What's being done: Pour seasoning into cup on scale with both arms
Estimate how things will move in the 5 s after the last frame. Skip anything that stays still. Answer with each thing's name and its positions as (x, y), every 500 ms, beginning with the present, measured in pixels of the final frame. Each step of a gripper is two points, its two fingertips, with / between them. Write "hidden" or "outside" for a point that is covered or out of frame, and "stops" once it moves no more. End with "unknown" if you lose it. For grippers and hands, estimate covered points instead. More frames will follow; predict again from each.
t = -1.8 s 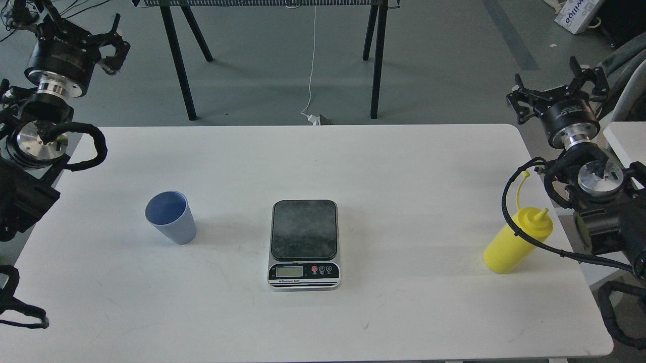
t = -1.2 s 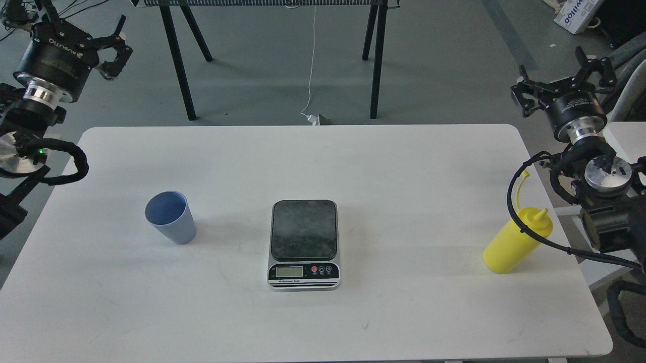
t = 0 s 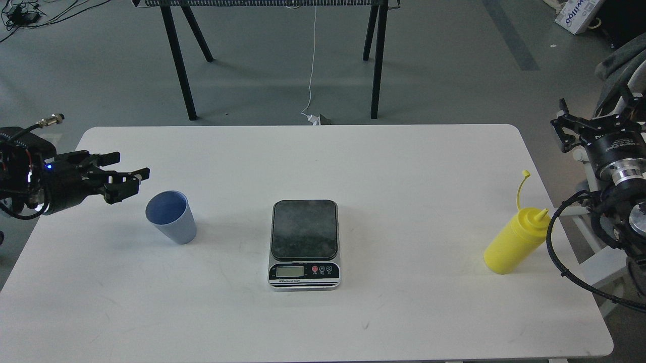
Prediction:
blue plastic cup: (172, 217) (172, 217) (199, 204) (246, 183) (279, 197) (295, 218) stops
robot's left gripper: (149, 175)/(125, 160) (171, 204)/(159, 196) (162, 203)/(161, 201) (221, 152)/(220, 151) (301, 200)/(300, 197) (296, 216)/(286, 193) (320, 184)/(300, 156) outside/(271, 5) outside outside outside
robot's right gripper: (620, 88)/(563, 102) (622, 88)/(565, 101) (622, 87)/(566, 101) (633, 89)/(576, 103) outside/(595, 104) outside/(596, 105) outside/(596, 106) outside/(618, 141) (620, 231)/(566, 243) (554, 256)/(507, 270) (531, 259)/(488, 269)

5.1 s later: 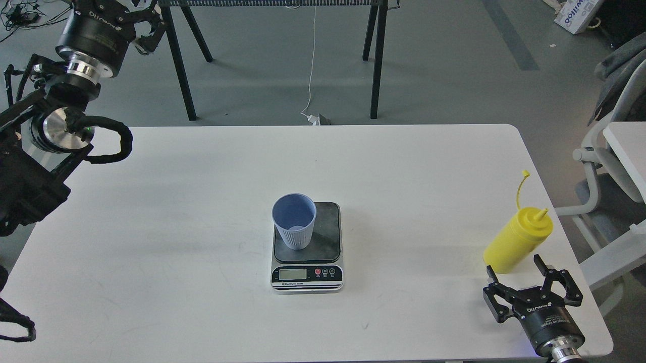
yellow squeeze bottle: (518, 240) (516, 237) (521, 233) (518, 217) (490, 129) (422, 53) (338, 91) (294, 124) (286, 121) (294, 103) (397, 57)
robot's right gripper: (534, 259)/(491, 268) (534, 240)/(491, 249) (541, 221)/(498, 228) (515, 217)/(497, 221) (509, 113)/(491, 122) (405, 34)/(401, 52) (311, 97)/(319, 105) (257, 145)/(269, 143) (275, 146)/(286, 142) (269, 135)/(280, 131) (382, 41)/(387, 53)

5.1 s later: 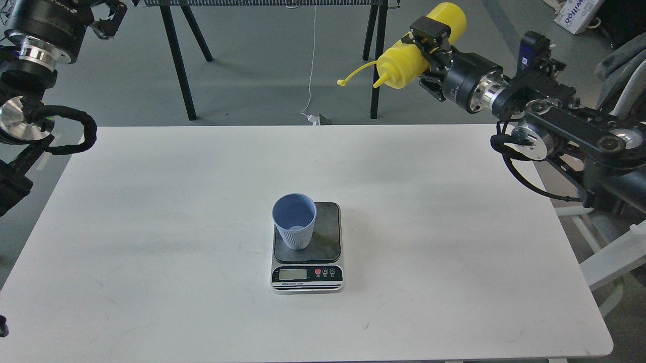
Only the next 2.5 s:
yellow squeeze bottle: (419, 47) (489, 99) (504, 192) (486, 215) (493, 224) (496, 228)
robot's right gripper: (407, 39)/(408, 53) (485, 91)/(472, 104) (504, 178)/(488, 183) (494, 205)/(465, 211) (509, 218)/(468, 226) (530, 251)/(488, 265)

